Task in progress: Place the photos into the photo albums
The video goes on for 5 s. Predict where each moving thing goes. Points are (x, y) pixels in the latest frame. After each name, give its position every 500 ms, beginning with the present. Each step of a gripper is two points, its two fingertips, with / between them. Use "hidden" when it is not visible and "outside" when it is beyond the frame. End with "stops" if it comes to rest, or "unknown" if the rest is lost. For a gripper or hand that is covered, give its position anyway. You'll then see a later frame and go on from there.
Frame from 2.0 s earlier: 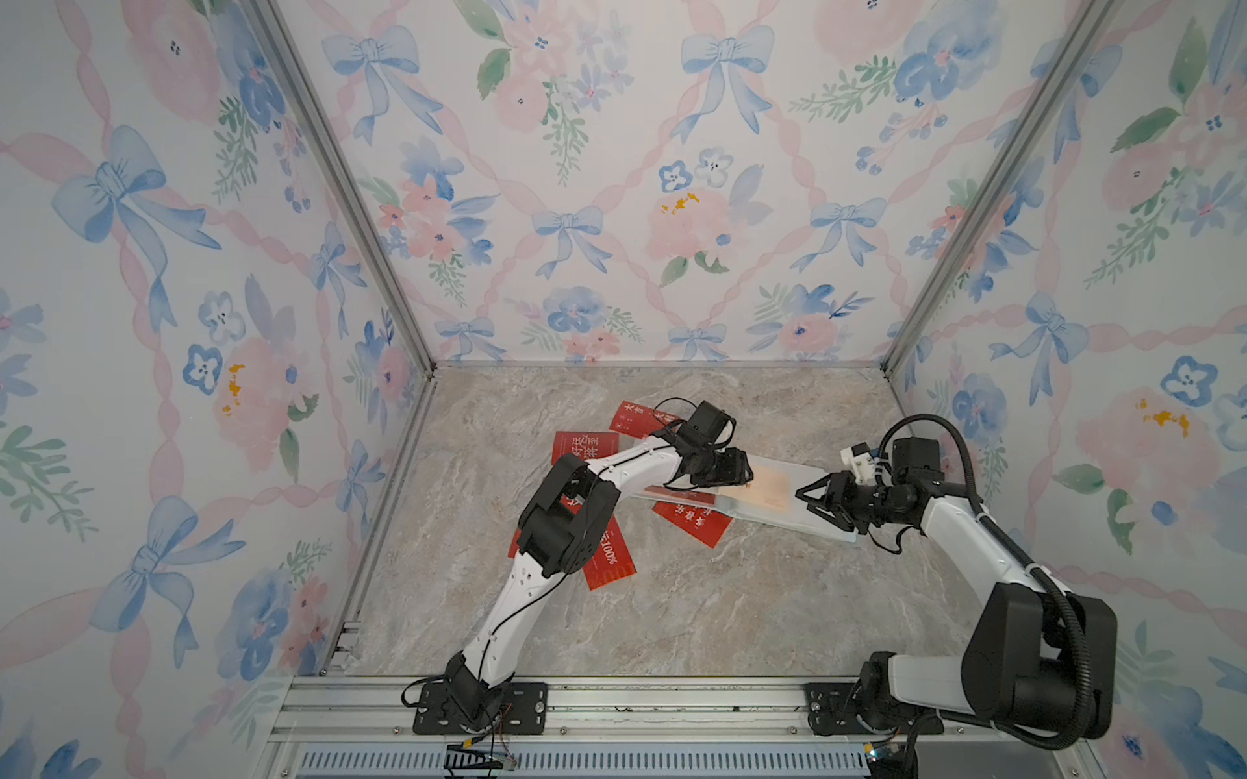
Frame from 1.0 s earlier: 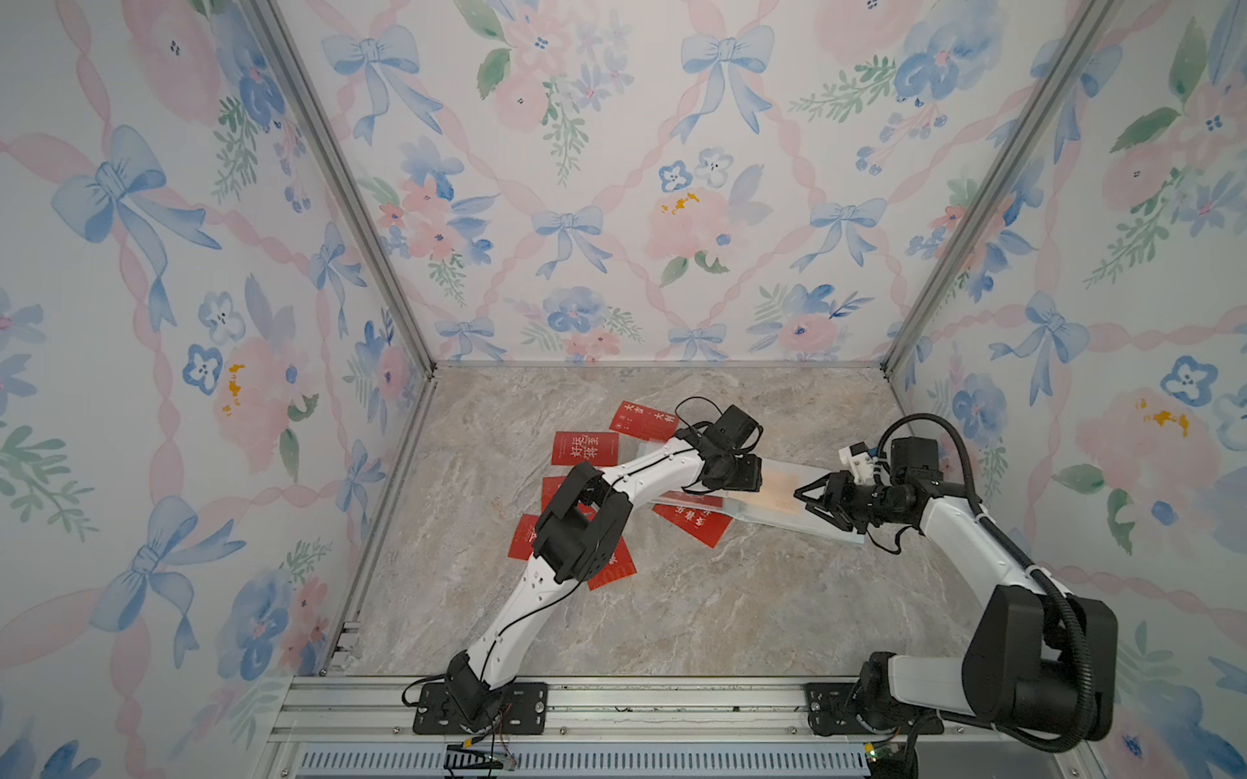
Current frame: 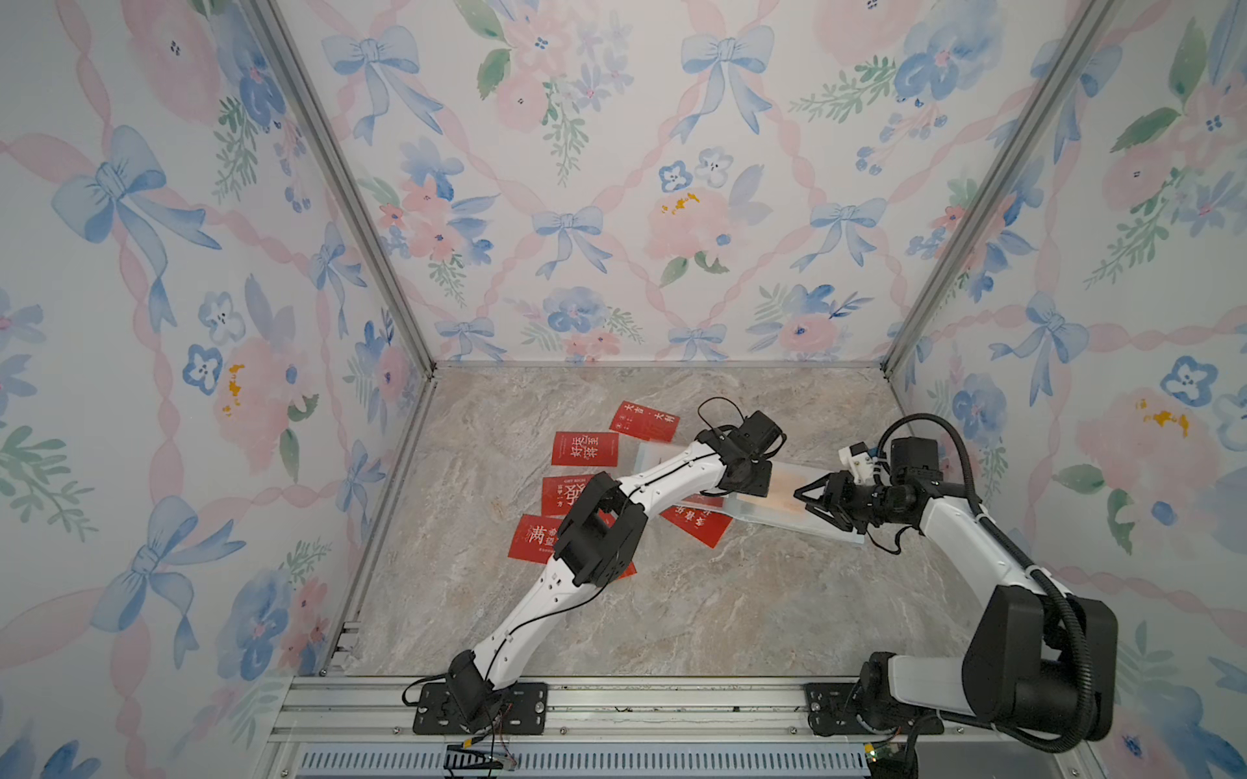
robot's left gripper: (742, 482)/(766, 486) (737, 482)/(775, 490) (738, 453)/(783, 460) (660, 443)/(700, 442) (635, 454)/(673, 450) (650, 456)/(688, 453) (720, 472)/(753, 473) (747, 491)/(768, 492) stops
robot's right gripper: (795, 494)/(806, 506) (792, 495)/(802, 506) (794, 494)/(804, 505) (719, 470)/(733, 474) (712, 474)/(729, 476) (734, 465)/(752, 468) (823, 489)/(839, 503) (830, 498)/(843, 513) (831, 496)/(844, 510) (810, 488)/(823, 500) (789, 474)/(799, 487)

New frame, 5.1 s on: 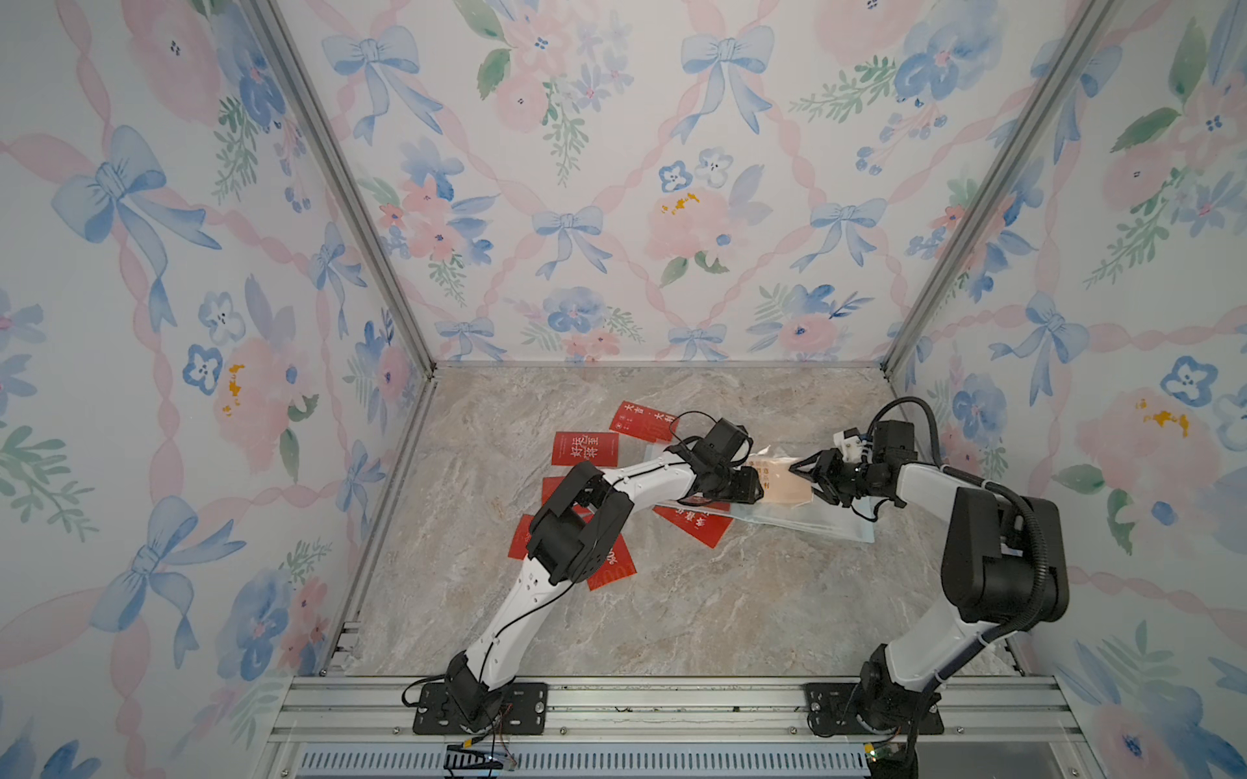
robot's left gripper: (747, 494)/(765, 495) (745, 492)/(771, 494) (708, 460)/(737, 459) (625, 468)/(653, 462) (585, 495)/(613, 487) (648, 507)/(673, 504) (656, 503)/(679, 500) (662, 498)/(684, 495) (662, 499)/(683, 496) (662, 498)/(683, 495) (653, 491)/(674, 487)
robot's right gripper: (790, 468)/(799, 481) (773, 446)/(781, 457) (749, 451)/(758, 462) (686, 440)/(702, 451) (680, 472)/(703, 477) (706, 530)/(731, 538) (711, 527)/(731, 541) (711, 515)/(726, 531) (707, 515)/(712, 523) (712, 521)/(712, 521) (716, 537)/(716, 537)

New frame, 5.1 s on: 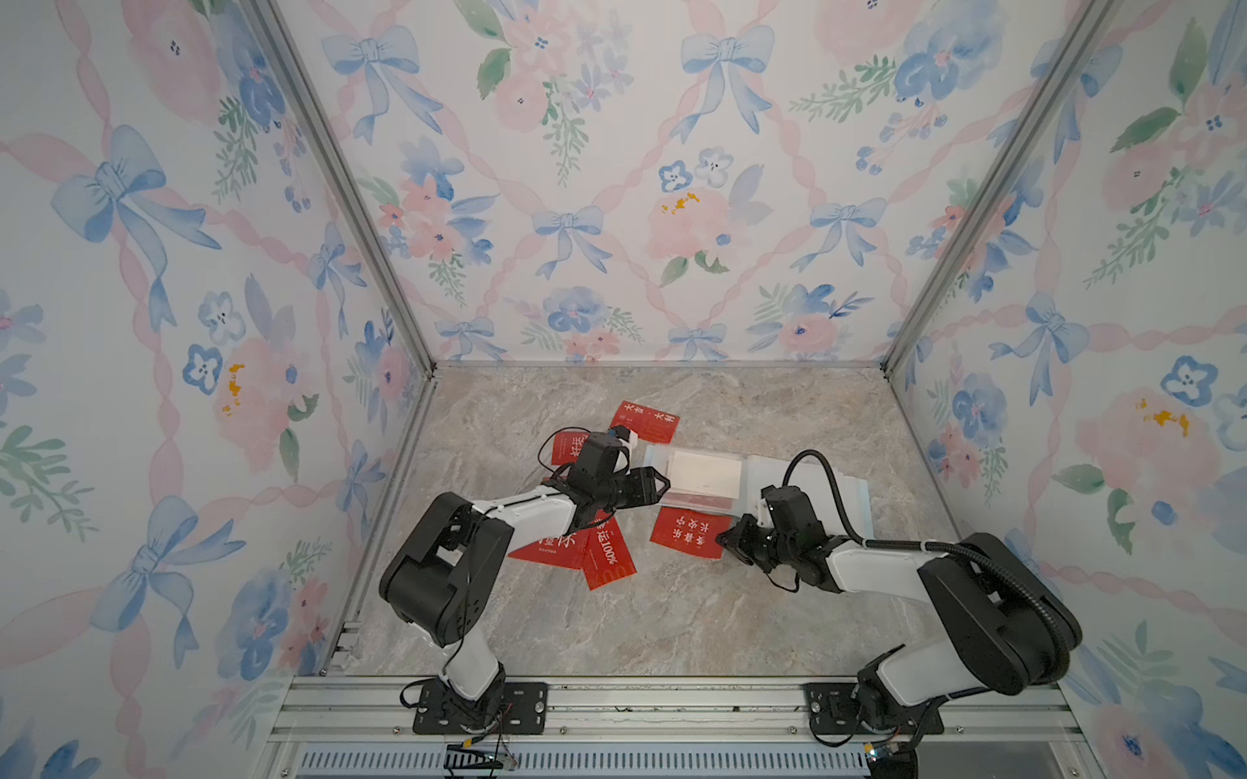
red card with six small characters: (692, 532) (694, 547) (700, 521) (701, 492) (696, 469) (682, 467) (686, 466) (727, 468) (787, 471) stops
robot's left gripper: (647, 489)/(669, 485) (637, 478)/(659, 474) (624, 481)/(645, 475) (628, 476)/(646, 470) (641, 475)/(657, 469) (652, 469)/(658, 465) (656, 463)/(657, 463) (646, 458)/(651, 454) (629, 465)/(635, 458) (639, 459)/(647, 451) (640, 471)/(648, 463)
robot's right gripper: (717, 539)/(718, 540) (721, 547)/(722, 547) (725, 514)/(725, 514) (726, 490)/(726, 490) (726, 462)/(726, 463) (713, 466)/(713, 466) (711, 461)/(714, 465) (740, 458)/(740, 459) (814, 472)/(814, 472) (815, 477)/(815, 477) (799, 473)/(799, 474)

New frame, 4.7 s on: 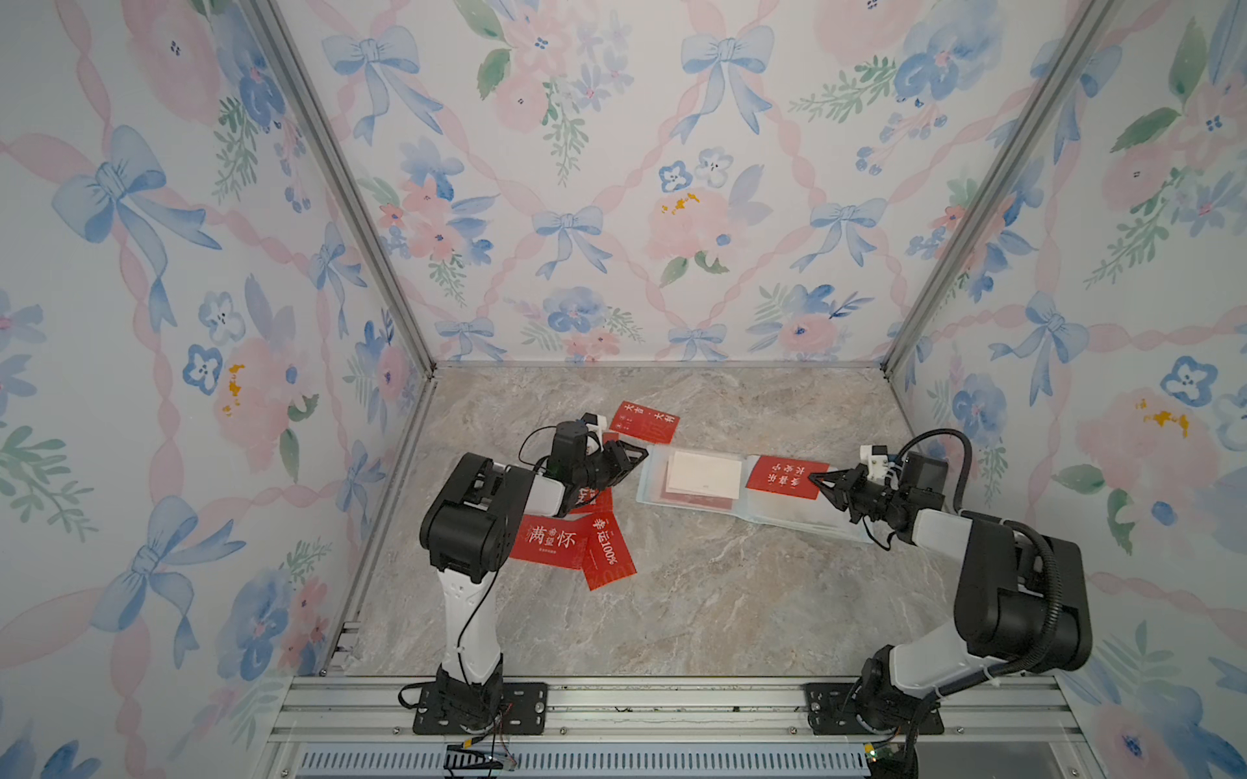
red card with six small characters: (787, 475) (777, 473) (774, 475) (770, 475) (757, 483) (735, 484) (713, 482) (710, 483) (711, 483) (709, 483) (692, 483)
robot's right gripper: (809, 476)/(810, 477) (800, 473)/(800, 474) (800, 475)/(801, 476) (796, 472)/(796, 472) (781, 484)/(781, 484) (753, 486)/(753, 486) (728, 478)/(730, 479) (738, 472)/(748, 477) (747, 486)/(750, 486) (748, 491)/(749, 491) (723, 484)/(724, 484)

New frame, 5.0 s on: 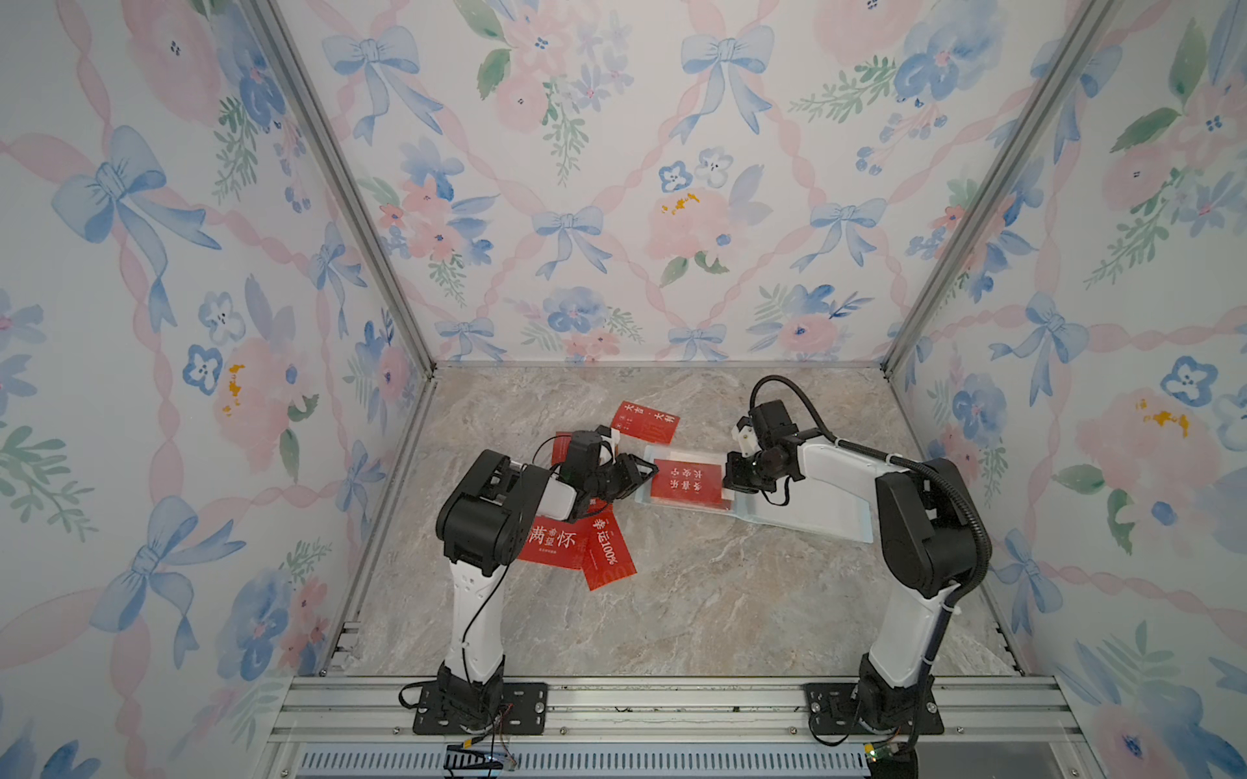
robot's left gripper: (649, 478)/(658, 470) (649, 470)/(658, 463) (639, 464)/(648, 456) (604, 490)/(616, 482) (566, 491)/(579, 482) (548, 490)/(562, 481) (540, 499)/(556, 489) stops
robot's right gripper: (723, 484)/(724, 484) (728, 485)/(729, 486) (745, 486)/(747, 486) (720, 513)/(722, 513) (662, 511)/(665, 511) (633, 503)/(638, 503) (620, 496)/(627, 497) (612, 493)/(619, 495) (607, 496)/(615, 498) (595, 480)/(601, 483) (592, 481)/(593, 482)

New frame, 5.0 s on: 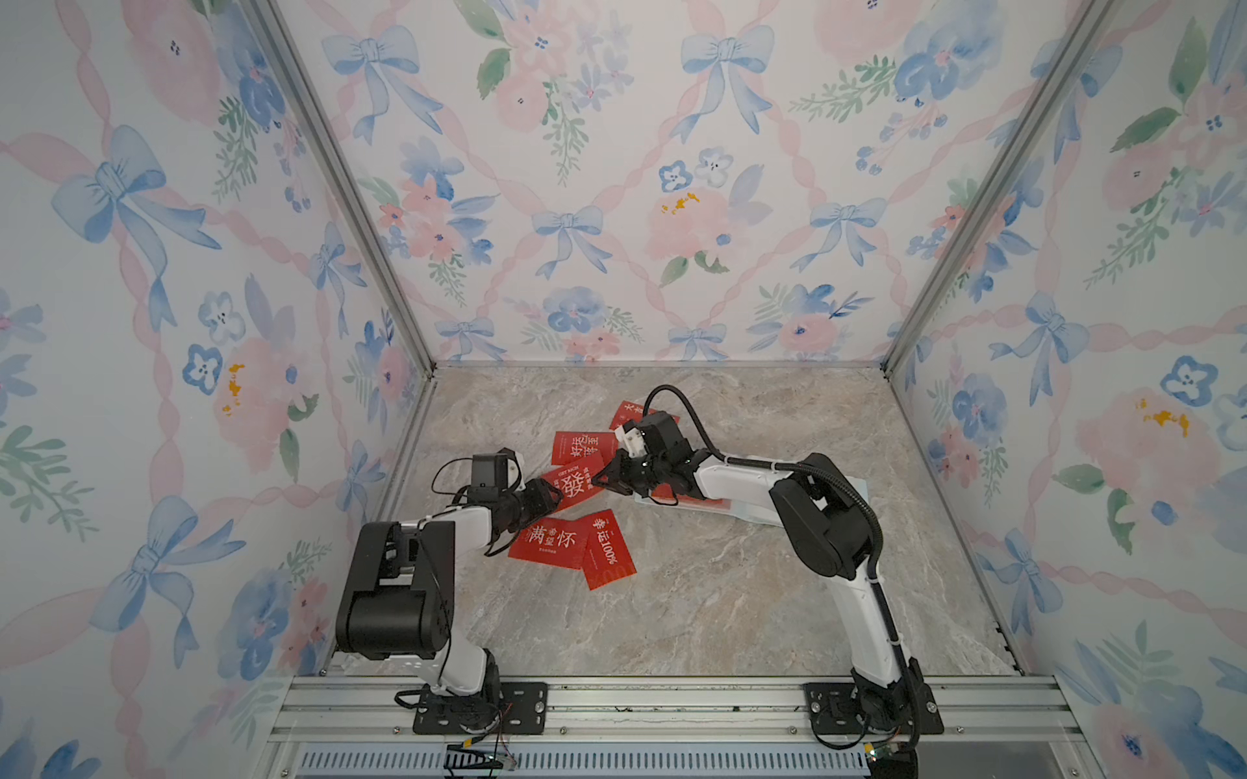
red card with one large character: (573, 483) (579, 487) (586, 487) (592, 487) (604, 479) (616, 475) (622, 464) (625, 462) (629, 463) (634, 465) (639, 464)
robot's left gripper: (546, 505)/(562, 495) (545, 499)/(561, 489) (527, 498)/(544, 486) (539, 490)/(553, 479) (551, 482)/(561, 473) (578, 485)/(586, 476) (588, 480)/(594, 472) (597, 475)/(600, 469) (602, 473)/(602, 472) (608, 473)/(608, 473) (619, 473)/(619, 473)
robot's right gripper: (592, 481)/(593, 482) (601, 487)/(601, 488) (611, 484)/(612, 485) (616, 477)/(616, 477) (628, 471)/(628, 471) (641, 466)/(641, 466) (646, 457)/(646, 457) (647, 453)/(648, 453) (656, 461)/(656, 461) (662, 463)/(663, 463) (715, 455)/(718, 457)

